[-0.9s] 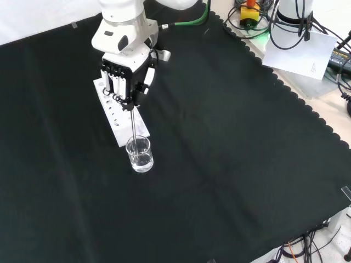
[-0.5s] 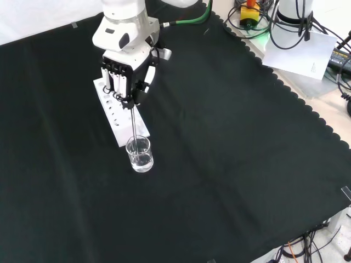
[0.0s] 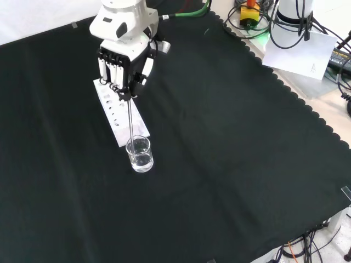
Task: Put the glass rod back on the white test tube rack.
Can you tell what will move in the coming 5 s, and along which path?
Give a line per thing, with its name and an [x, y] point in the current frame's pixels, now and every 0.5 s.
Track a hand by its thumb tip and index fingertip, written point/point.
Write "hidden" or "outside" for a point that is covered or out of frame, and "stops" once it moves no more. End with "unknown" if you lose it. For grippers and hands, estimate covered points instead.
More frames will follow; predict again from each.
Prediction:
glass rod: [131, 124] [129, 103] [123, 85] [119, 79] [118, 80] [116, 82] [116, 88] [117, 95] [118, 99] stops
five-fingered robot hand: [132, 94]/[125, 98] [133, 69]/[125, 72] [128, 50]/[120, 51] [123, 45]/[115, 46] [121, 47]/[113, 48] [118, 50]/[110, 51] [116, 56]/[108, 58] [118, 67]/[110, 69] [119, 75]/[111, 77] [119, 78]/[110, 82] [119, 79]/[105, 83]

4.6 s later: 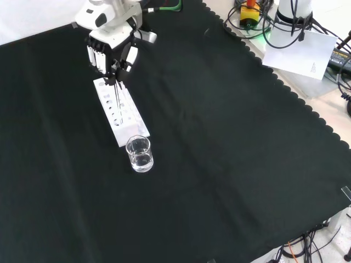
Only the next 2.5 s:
five-fingered robot hand: [118, 79]/[110, 82] [119, 79]/[104, 83] [119, 79]/[98, 83] [119, 79]/[92, 82] [117, 74]/[89, 76] [117, 67]/[89, 68]

